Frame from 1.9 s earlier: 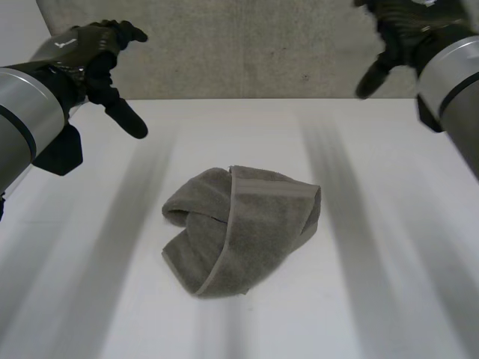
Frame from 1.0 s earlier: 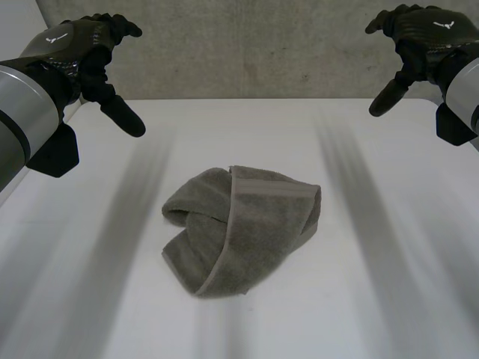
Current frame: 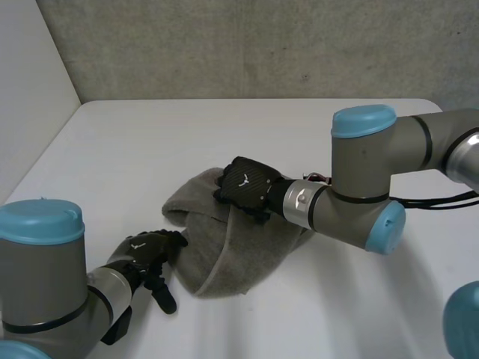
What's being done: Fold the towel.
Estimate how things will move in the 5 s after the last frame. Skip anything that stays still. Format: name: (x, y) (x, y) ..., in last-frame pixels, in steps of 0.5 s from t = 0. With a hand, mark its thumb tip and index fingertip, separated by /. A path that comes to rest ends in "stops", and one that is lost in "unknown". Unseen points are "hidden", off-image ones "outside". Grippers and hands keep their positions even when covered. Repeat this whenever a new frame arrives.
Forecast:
grey towel: (239, 227) (241, 229) (235, 191) (228, 154) (226, 216) (234, 156) (278, 182) (303, 213) (307, 221) stops
left robot hand: (171, 310)/(186, 243) (199, 302)/(212, 244) (200, 209)/(209, 169) (200, 116)/(207, 94) (195, 179)/(202, 162) (187, 127)/(191, 114) (211, 190)/(221, 161) (229, 219)/(242, 173) (233, 207)/(246, 157) stops
right robot hand: (262, 219)/(218, 197) (267, 191)/(232, 170) (293, 154)/(265, 116) (320, 117)/(299, 63) (273, 201)/(231, 153) (325, 98)/(317, 73) (353, 207)/(337, 185) (375, 259)/(343, 220) (371, 243)/(334, 198) (345, 222)/(311, 188) (347, 214)/(314, 174)

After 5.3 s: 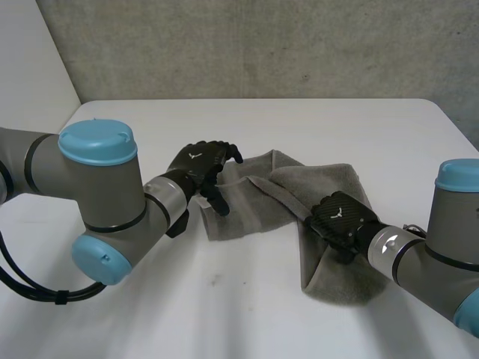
grey towel: (307, 221) (316, 218) (317, 218) (329, 183) (355, 143) (363, 157) (336, 134) (285, 129) (263, 160) (260, 189) (259, 189)
left robot hand: (225, 212)/(240, 162) (226, 215)/(241, 163) (226, 214)/(241, 162) (227, 218)/(242, 165) (229, 223)/(244, 170) (244, 234)/(259, 183) (204, 142)/(215, 114) (163, 135)/(171, 122) (174, 184)/(183, 153) (191, 194)/(205, 141) (191, 194)/(214, 162)
right robot hand: (339, 259)/(308, 224) (362, 242)/(335, 209) (381, 236)/(350, 203) (405, 116)/(394, 102) (438, 16)/(429, 2) outside outside (389, 124)/(377, 109) (395, 166)/(383, 152) (402, 223)/(391, 211) (401, 228)/(390, 216)

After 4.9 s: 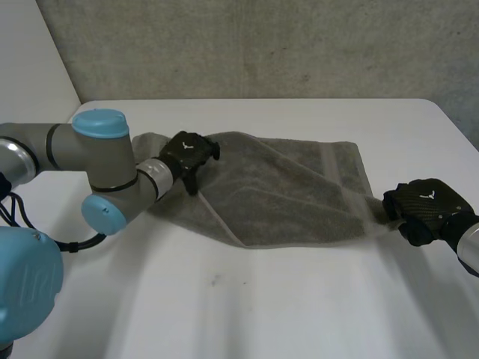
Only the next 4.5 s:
grey towel: (259, 189) (259, 189) (259, 189) (259, 189) (259, 186) (258, 169) (262, 146) (243, 142) (218, 102) (236, 194)
left robot hand: (193, 192)/(217, 157) (182, 203)/(201, 184) (177, 208)/(201, 180) (176, 210)/(198, 187) (169, 205)/(191, 182) (137, 169)/(152, 156) (64, 118)/(73, 90) (84, 94)/(93, 80) (83, 105)/(94, 96) (127, 256)/(136, 239)
right robot hand: (400, 228)/(390, 216) (402, 230)/(391, 218) (401, 233)/(391, 221) (401, 234)/(391, 222) (405, 227)/(394, 215) (423, 192)/(412, 179) outside (455, 123)/(445, 107) outside (385, 215)/(376, 204)

